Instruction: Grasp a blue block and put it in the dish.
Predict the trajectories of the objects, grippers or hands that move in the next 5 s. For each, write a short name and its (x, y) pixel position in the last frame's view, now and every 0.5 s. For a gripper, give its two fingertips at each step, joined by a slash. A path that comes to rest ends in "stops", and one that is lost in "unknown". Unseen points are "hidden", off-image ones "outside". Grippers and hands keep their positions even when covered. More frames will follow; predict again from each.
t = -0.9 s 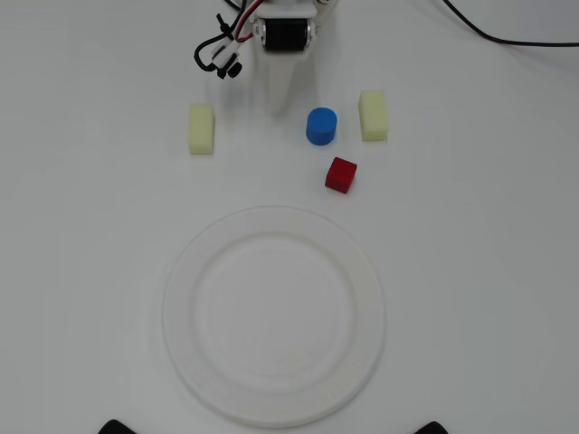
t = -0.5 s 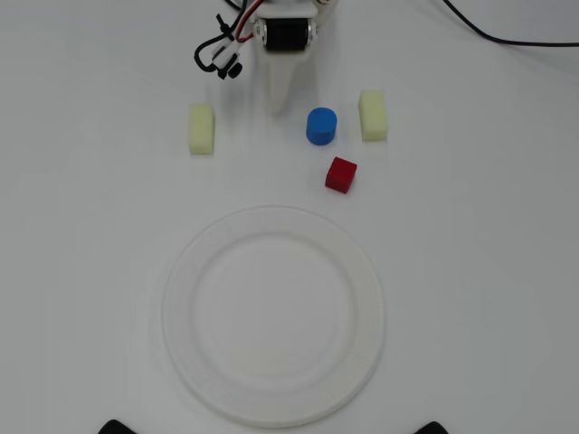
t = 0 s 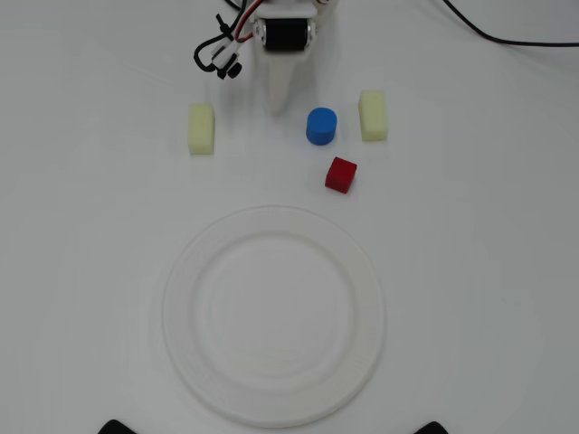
blue cylindrical block: (321, 126) (321, 126) (321, 126) (322, 129) (319, 133) (297, 142) (245, 170) (244, 241) (254, 262) (260, 277) (263, 287)
gripper: (276, 97)/(276, 97) (283, 81)/(283, 81) (313, 90)/(322, 121) (317, 104)/(330, 141) (317, 117)/(322, 133) (292, 125)/(294, 133) (242, 163)/(244, 167) (242, 233)/(242, 240) (252, 252)/(253, 260) (252, 249)/(255, 281) (240, 199)/(243, 239)

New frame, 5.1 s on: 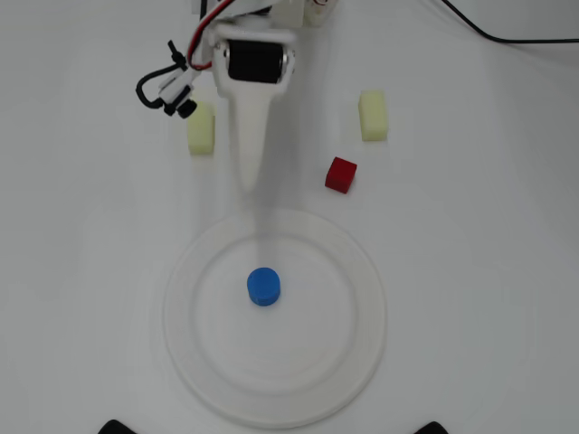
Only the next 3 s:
gripper: (239, 165)/(244, 198) (260, 88)/(270, 98) (268, 90)/(272, 127) (279, 96)/(283, 115) (282, 92)/(282, 92) stops

